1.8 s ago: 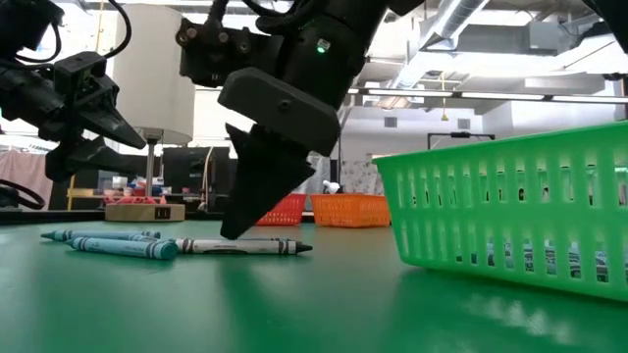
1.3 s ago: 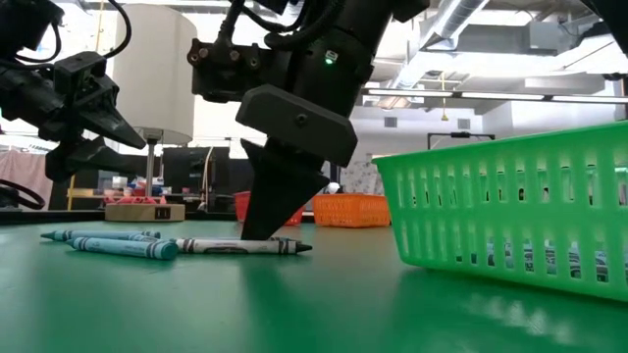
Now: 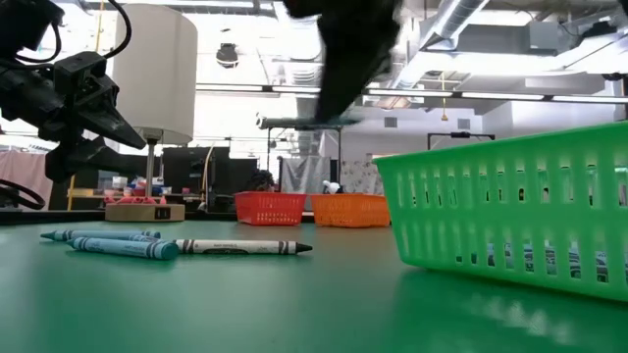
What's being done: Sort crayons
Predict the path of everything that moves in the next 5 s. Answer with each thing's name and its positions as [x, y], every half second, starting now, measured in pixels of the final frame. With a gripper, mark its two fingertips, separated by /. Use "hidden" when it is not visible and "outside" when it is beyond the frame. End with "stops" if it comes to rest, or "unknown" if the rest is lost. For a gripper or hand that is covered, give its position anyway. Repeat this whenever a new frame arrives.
blue crayon: [310, 123] [457, 61] [529, 57] [561, 122] [574, 149] hidden hidden hidden hidden hidden hidden
robot's right gripper: [317, 126]/[317, 126] [477, 48]/[477, 48] [557, 28]/[557, 29] [626, 117]/[626, 117] [597, 168]/[597, 168] [594, 196]/[596, 196] [592, 197]/[593, 196] [592, 191]/[593, 191] [483, 60]/[485, 85] [250, 37]/[261, 62] [232, 102]/[237, 114]

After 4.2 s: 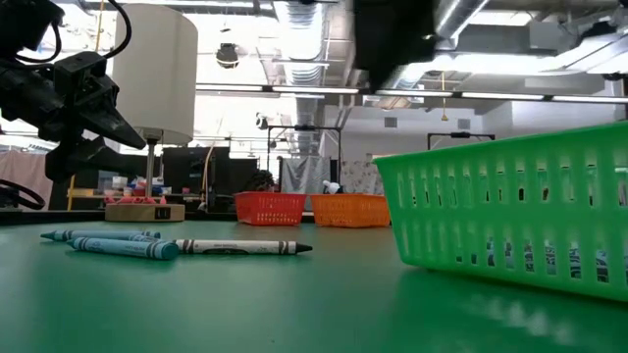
black crayon with grey wrapper: [243, 246] [243, 246] [243, 246] [246, 246] [257, 245] [257, 245] [277, 214] [333, 150] [470, 95] [616, 62] hidden
robot's right gripper: [380, 61]/[388, 84] [250, 42]/[257, 64] [227, 146]/[231, 154] [222, 189]/[226, 192] [229, 246]/[233, 243] [252, 266]/[253, 263] [259, 241]/[259, 241] [292, 148]/[292, 148] [471, 112]/[471, 112] outside outside

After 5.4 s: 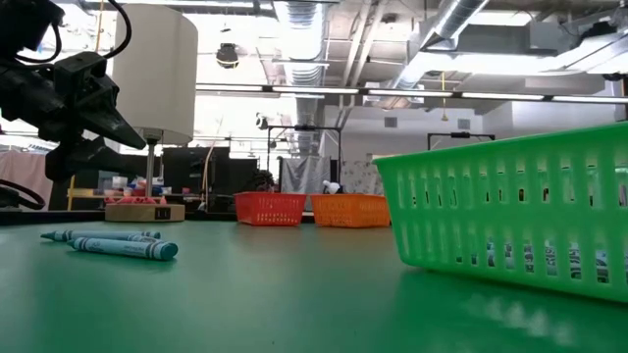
robot's right gripper: outside outside outside outside outside/[384, 11] [208, 63]/[214, 72] [148, 145]/[154, 148] [90, 174]/[98, 174] [100, 202]/[108, 201] [101, 205]/[114, 203] [103, 211]/[121, 208]

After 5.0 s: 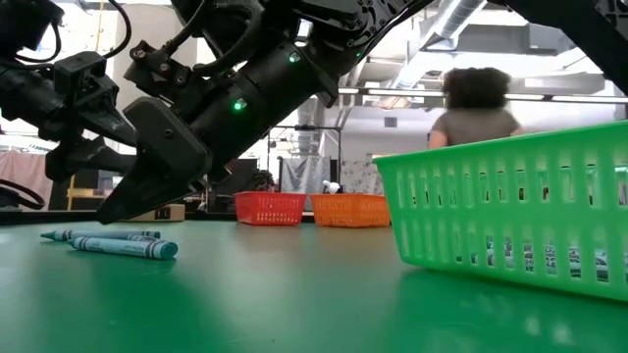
blue crayon: [98, 236] [53, 239] [11, 238] hidden hidden hidden hidden hidden hidden hidden hidden
blue crayon: [113, 235] [115, 235] [114, 235] [151, 227] [223, 198] [308, 155] [398, 130] [512, 103] [587, 113] [601, 146] [599, 175]
blue crayon: [123, 247] [116, 248] [112, 248] [115, 248] [113, 249] stops
robot's right gripper: [103, 211]/[121, 208] [111, 242]/[129, 237] [132, 243]/[136, 242] [151, 230]/[151, 230] [210, 203]/[210, 203] [318, 141]/[318, 141] [386, 133]/[386, 133] [532, 91]/[532, 91] [626, 85]/[626, 85] outside outside

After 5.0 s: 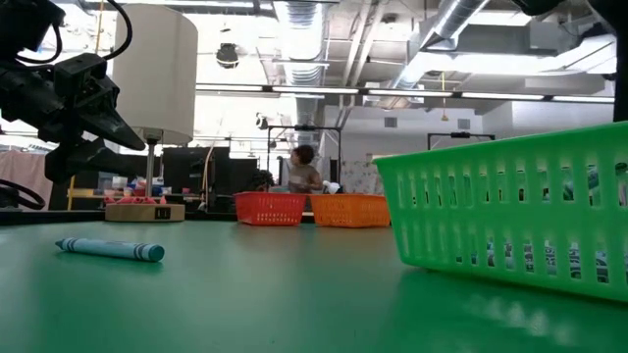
blue crayon: [110, 249] [110, 249] [110, 249] [110, 249] [110, 249] [110, 249] [110, 249] [110, 249] [110, 249] [122, 247] [130, 246]
robot's right gripper: outside outside outside [557, 150]/[558, 151] [562, 149]/[567, 153] [503, 97]/[508, 106] [238, 26]/[247, 37] [115, 89]/[129, 96] [101, 161]/[137, 168] [106, 200]/[145, 202] [91, 265]/[136, 261]

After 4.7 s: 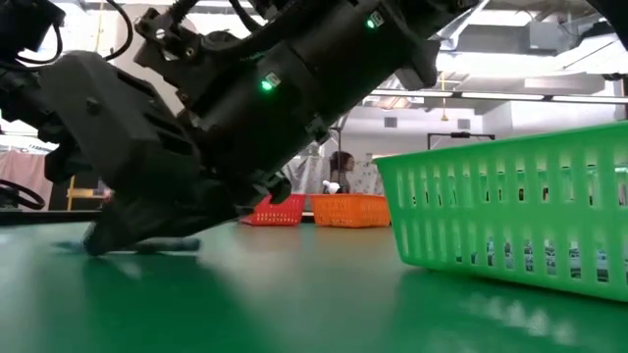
blue crayon: [129, 245] [131, 246] [153, 214] [179, 173] [275, 135] [388, 99] [457, 74] [535, 52] [569, 102] [571, 99] hidden
robot's right gripper: [97, 252]/[140, 247] [107, 268]/[140, 264] [133, 266]/[135, 266] [166, 191]/[167, 191] [255, 80]/[255, 80] [374, 88]/[374, 88] [439, 85]/[439, 85] [526, 54]/[526, 54] [580, 100]/[580, 100] [583, 96]/[584, 98] [601, 133]/[604, 136]

